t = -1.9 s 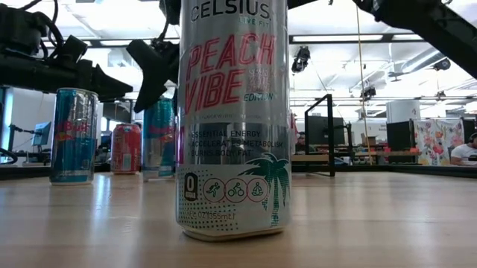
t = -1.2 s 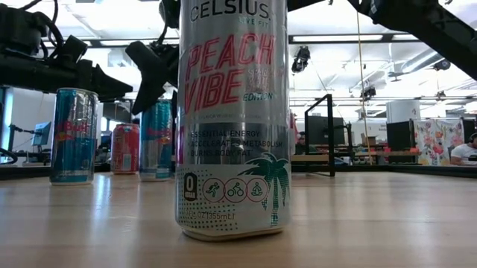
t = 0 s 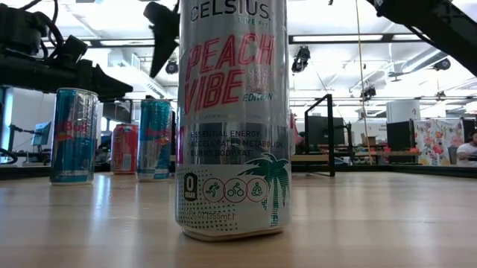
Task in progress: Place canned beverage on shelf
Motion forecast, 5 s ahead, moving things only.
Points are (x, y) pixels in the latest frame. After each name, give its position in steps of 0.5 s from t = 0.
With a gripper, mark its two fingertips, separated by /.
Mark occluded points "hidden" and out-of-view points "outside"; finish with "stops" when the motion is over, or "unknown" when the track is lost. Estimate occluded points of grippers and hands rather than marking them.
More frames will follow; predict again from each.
robot's right gripper: (154, 75)/(188, 95) (206, 75)/(238, 89) (209, 81)/(239, 93) (203, 76)/(230, 80) (196, 94)/(225, 99) (190, 101)/(220, 106) (191, 108)/(220, 112) (198, 109)/(216, 112) (206, 111)/(223, 112) stops

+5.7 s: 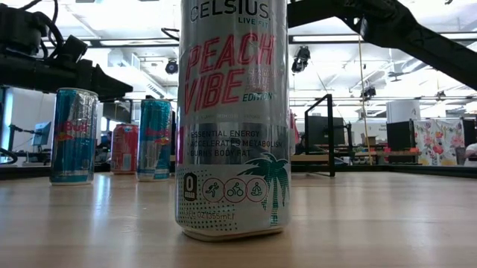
robot's right gripper: (208, 110)/(225, 112) (207, 111)/(224, 113) (209, 112)/(226, 114) (208, 112)/(224, 114) (208, 112)/(224, 114) (207, 112)/(223, 114) (206, 112)/(223, 114) (205, 110)/(222, 113) (204, 110)/(221, 113) (199, 108)/(226, 112) (204, 98)/(232, 103)

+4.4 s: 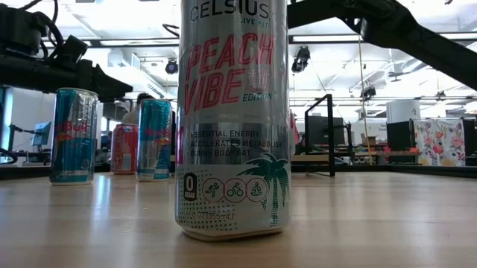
robot's right gripper: (200, 108)/(226, 112) (201, 101)/(229, 105) (226, 85)/(262, 93) (235, 42)/(285, 59) outside outside outside outside/(251, 25) (160, 37)/(206, 70) (154, 61)/(189, 82) (156, 71)/(180, 84)

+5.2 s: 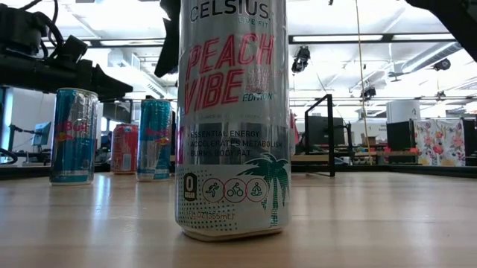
robot's right gripper: (156, 72)/(175, 84) (148, 73)/(158, 79) (150, 96)/(159, 104) (148, 94)/(157, 105) (140, 106)/(153, 118) (137, 105)/(158, 119) (139, 107)/(153, 116) (142, 108)/(159, 118) (145, 109)/(164, 116) (144, 108)/(165, 116) (140, 106)/(162, 115)

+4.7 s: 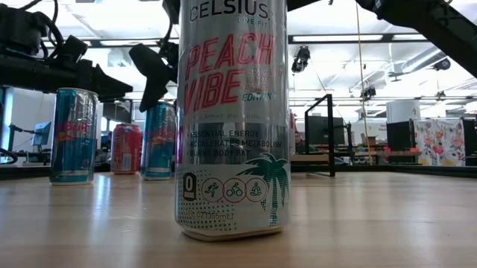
robot's right gripper: (141, 107)/(162, 115) (140, 106)/(162, 115) (140, 105)/(161, 114) (138, 97)/(160, 108) (139, 93)/(161, 103) (155, 82)/(177, 94) (184, 84)/(207, 93) (188, 85)/(211, 93) (175, 76)/(198, 89) (173, 75)/(193, 86) (180, 79)/(187, 83)

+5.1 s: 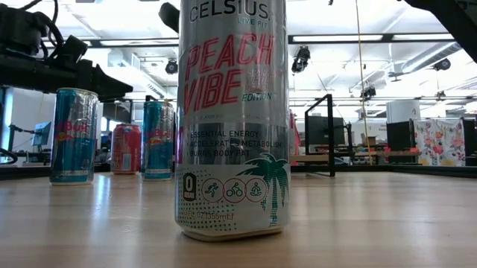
blue Red Bull can: (158, 141) (158, 141) (158, 141) (158, 141) (158, 141) (158, 141) (159, 141) (160, 141) (162, 141) (163, 134) (164, 125)
robot's right gripper: (180, 79)/(188, 84) (171, 75)/(196, 88) (160, 65)/(197, 88) (143, 47)/(185, 77) (146, 87)/(190, 104) (137, 99)/(181, 112) (140, 105)/(183, 116) (147, 108)/(188, 117) (148, 115)/(188, 122) (153, 120)/(186, 124) (152, 119)/(175, 122)

